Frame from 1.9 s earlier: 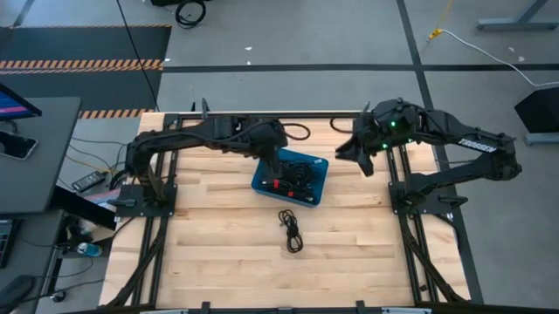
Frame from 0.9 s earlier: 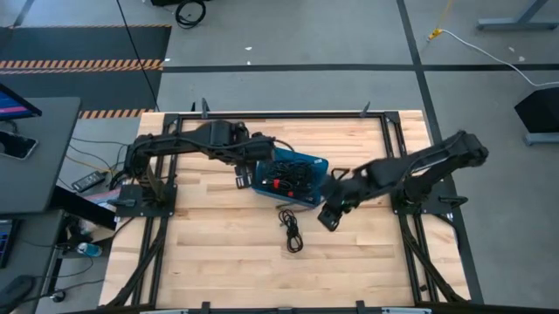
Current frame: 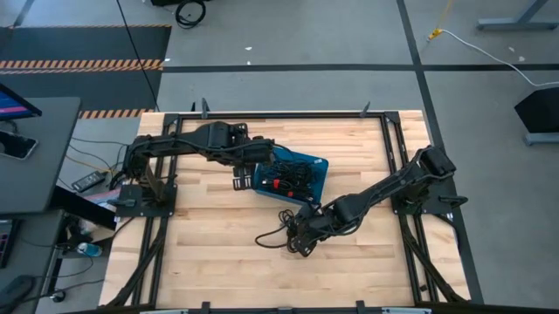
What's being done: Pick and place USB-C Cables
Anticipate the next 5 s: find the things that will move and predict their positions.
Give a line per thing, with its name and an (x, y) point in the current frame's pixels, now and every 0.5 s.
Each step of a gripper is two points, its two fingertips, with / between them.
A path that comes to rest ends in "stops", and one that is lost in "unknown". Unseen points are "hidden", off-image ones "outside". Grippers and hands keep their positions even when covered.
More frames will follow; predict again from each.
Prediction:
robot's right gripper: (302, 243)/(310, 235) (299, 249)/(305, 242) (295, 244)/(301, 238) (290, 240)/(295, 234) (289, 237)/(295, 231) (291, 237)/(296, 230) (290, 242)/(295, 236) (290, 239)/(295, 232) (290, 235)/(296, 229) (292, 243)/(296, 238) (283, 251)/(286, 246)

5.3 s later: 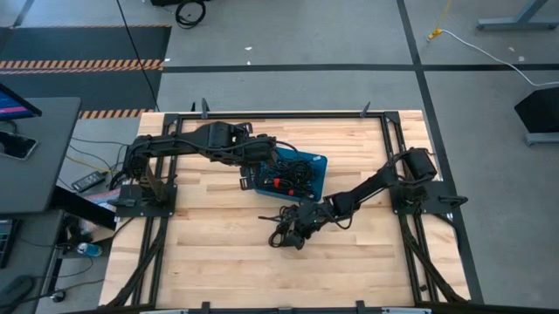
coiled black USB-C cable: (281, 227) (281, 227) (281, 227) (281, 227) (281, 229) (279, 226) (279, 225) (274, 215) (282, 195) (292, 177) (294, 175)
robot's left gripper: (254, 151)/(256, 164) (254, 151)/(255, 164) (249, 152)/(249, 164) (251, 152)/(252, 164) (253, 151)/(254, 164) (253, 151)/(255, 164) (254, 151)/(255, 164) (256, 151)/(257, 164) (262, 147)/(262, 160) (245, 127)/(247, 138) (202, 105)/(208, 115)
robot's right gripper: (282, 246)/(285, 242) (284, 244)/(288, 238) (286, 228)/(286, 218) (290, 222)/(286, 213) (290, 229)/(284, 220) (285, 224)/(282, 217) (286, 221)/(286, 221) (275, 213)/(275, 213) (282, 185)/(282, 185) (294, 162)/(294, 162) (305, 159)/(305, 159)

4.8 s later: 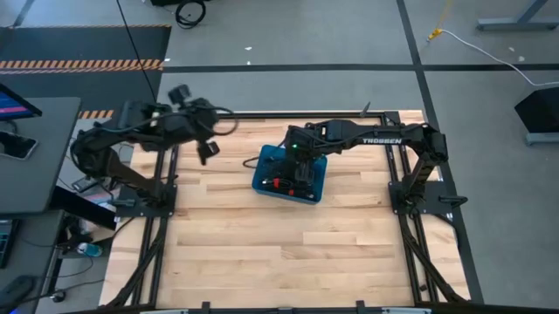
robot's left gripper: (213, 110)/(218, 120) (198, 102)/(205, 112) (198, 101)/(204, 112) (198, 101)/(204, 112) (198, 101)/(204, 112) (198, 102)/(205, 112) stops
robot's right gripper: (299, 157)/(299, 157) (309, 172)/(309, 172) (317, 173)/(317, 173) (316, 182)/(316, 182) (312, 187)/(312, 187) (311, 186)/(311, 186) (309, 187)/(311, 185) (306, 187)/(310, 183) (296, 172)/(302, 164) (311, 178)/(317, 171) (333, 169)/(333, 169)

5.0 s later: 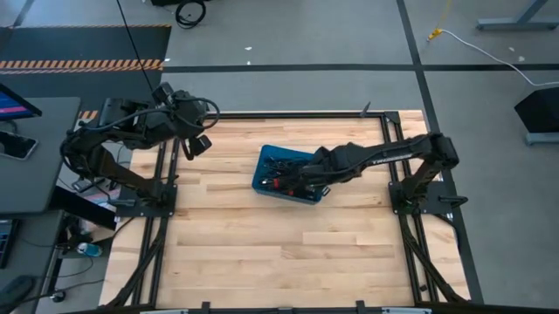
coiled black USB-C cable: (293, 174) (293, 174) (293, 174) (293, 174) (293, 174) (293, 174) (293, 174) (299, 183) stops
blue plastic bin of cables: (289, 174) (289, 174) (289, 174) (289, 174) (289, 174) (289, 174) (289, 174) (295, 186) stops
robot's left gripper: (200, 106)/(207, 116) (218, 132)/(224, 141) (238, 135)/(241, 139) (264, 118)/(264, 118) (276, 134)/(276, 134) (271, 134)/(271, 134) (276, 143)/(276, 143) (275, 162)/(275, 162) (272, 147)/(272, 147) (251, 139)/(251, 139) (249, 143)/(249, 143)
robot's right gripper: (333, 169)/(333, 169) (352, 145)/(352, 145) (354, 143)/(354, 143) (351, 144)/(351, 144) (347, 116)/(347, 116) (376, 106)/(376, 106) (373, 109)/(373, 109) (372, 111)/(372, 111) (374, 124)/(374, 124) (345, 169)/(345, 169) (337, 184)/(337, 184)

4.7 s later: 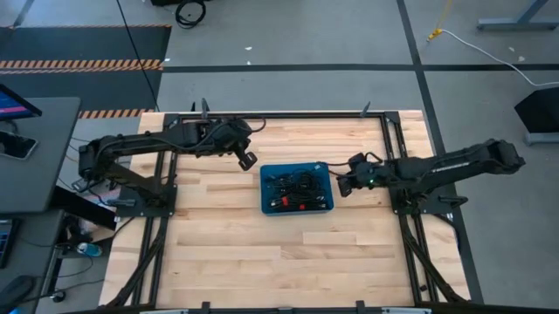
coiled black USB-C cable: (300, 186) (296, 186) (292, 186) stops
blue plastic bin of cables: (296, 188) (292, 189) (288, 189) stops
robot's left gripper: (250, 142)/(250, 142) (249, 143)/(249, 143) (249, 143)/(249, 143) (249, 144)/(249, 144) (232, 149)/(232, 149) (219, 161)/(219, 161) (212, 163)/(212, 163) stops
robot's right gripper: (337, 178)/(337, 178) (333, 185)/(333, 185) (322, 186)/(322, 186) (315, 179)/(315, 179) (331, 148)/(331, 148) (368, 127)/(368, 127) (402, 119)/(402, 119) (419, 119)/(419, 119) (443, 110)/(443, 109) (448, 107)/(448, 107) (440, 111)/(440, 110)

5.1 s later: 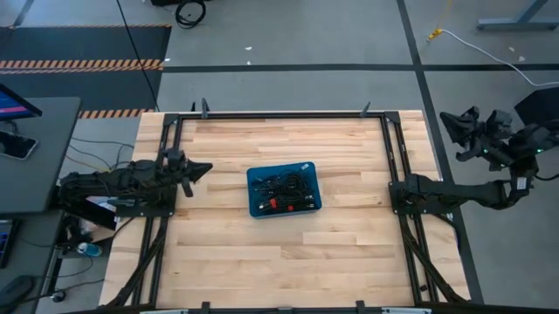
robot's left gripper: (213, 165)/(213, 165) (213, 184)/(213, 185) (219, 191)/(219, 192) stops
robot's right gripper: (439, 113)/(439, 112) (393, 154)/(393, 152) (376, 159)/(376, 158) (366, 166)/(365, 165) (354, 170)/(354, 169) (349, 172)/(349, 171) (349, 182)/(349, 180) (349, 187)/(349, 186) stops

